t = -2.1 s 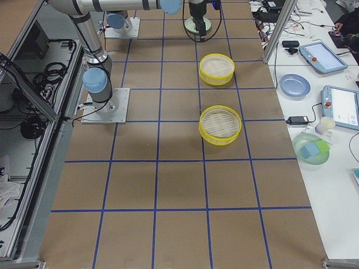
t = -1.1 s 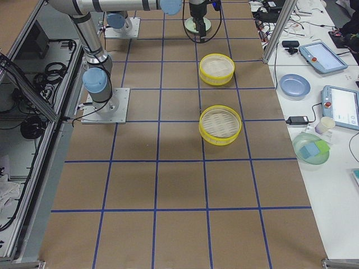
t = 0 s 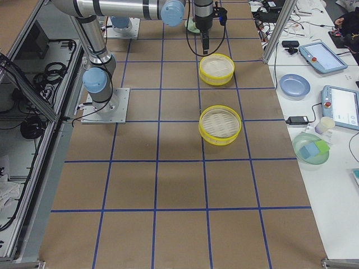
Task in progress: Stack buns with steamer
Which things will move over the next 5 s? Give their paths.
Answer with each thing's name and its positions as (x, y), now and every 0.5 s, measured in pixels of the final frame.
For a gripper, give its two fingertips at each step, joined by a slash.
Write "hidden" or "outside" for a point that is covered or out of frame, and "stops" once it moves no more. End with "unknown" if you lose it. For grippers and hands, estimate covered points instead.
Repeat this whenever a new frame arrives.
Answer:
pale cream bun: hidden hidden (199, 26) (199, 25) (203, 25) (213, 27) (218, 32) (216, 44) (214, 52) (212, 58) (211, 61)
robot's left gripper: (196, 7)/(198, 12) (197, 16)/(199, 21) (195, 21)/(198, 26) (195, 24)/(197, 27) (203, 21)/(203, 21) (213, 20)/(213, 20) (218, 34)/(219, 34) (217, 49)/(217, 49) (213, 50)/(218, 50) (215, 30)/(221, 33) (208, 4)/(210, 10)
robot's right gripper: (206, 48)/(207, 60) (213, 68)/(212, 81) (220, 96)/(220, 110) (220, 119)/(221, 134) (221, 128)/(223, 142) (222, 132)/(224, 144) (221, 134)/(223, 144) stops

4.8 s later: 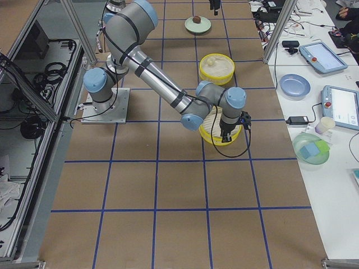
yellow steamer tray: (220, 125) (220, 124) (219, 123) (219, 120) (223, 105) (222, 92) (221, 79) (219, 66) (219, 63) (219, 61) (218, 61)
robot's left gripper: (213, 13)/(217, 18) outside/(204, 6) (198, 7)/(195, 13) (194, 14)/(192, 19) (196, 17)/(193, 22) (198, 15)/(196, 20) (199, 15)/(196, 21) (199, 17)/(197, 23) (198, 19)/(197, 24) (196, 20)/(196, 21) (196, 17)/(196, 18)
robot's right gripper: (222, 137)/(223, 142) (221, 137)/(222, 143) (221, 141)/(221, 142) (223, 136)/(223, 138) (225, 121)/(226, 123) (226, 99)/(226, 100) (223, 82)/(223, 83) (219, 76)/(219, 77) (218, 70)/(218, 71) stops

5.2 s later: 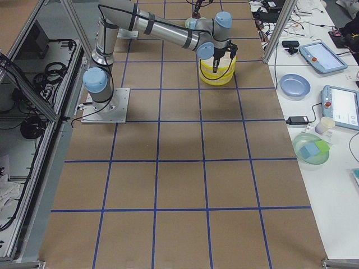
brown bun: (196, 15) (198, 12) (200, 9) (201, 9) (203, 10) hidden hidden hidden (216, 38) (215, 41) (213, 46)
robot's left gripper: (195, 16)/(195, 17) (196, 14)/(196, 14) (200, 9)/(199, 10) (201, 11)/(201, 12) (203, 13)/(203, 13) (204, 15)/(204, 15) (207, 20)/(207, 20) (207, 26)/(208, 26) (213, 37)/(214, 37) (215, 45)/(217, 44) (214, 41)/(220, 40)
robot's right gripper: (215, 71)/(215, 72) (215, 72)/(215, 72) (217, 71)/(217, 73) (223, 68)/(222, 74) (228, 67)/(227, 76) (231, 64)/(230, 75) (233, 58)/(231, 70) (216, 42)/(214, 53) (208, 35)/(207, 46) stops

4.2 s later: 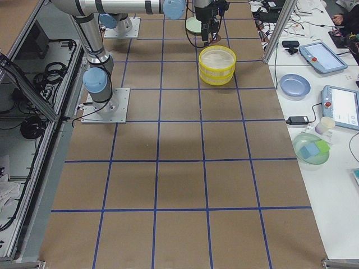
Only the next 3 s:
brown bun: (216, 38) (214, 43) (212, 48) (211, 52) stops
robot's left gripper: (215, 42)/(215, 42) (214, 43)/(219, 43) (215, 39)/(221, 38) (216, 31)/(222, 31) (212, 7)/(214, 12) outside outside

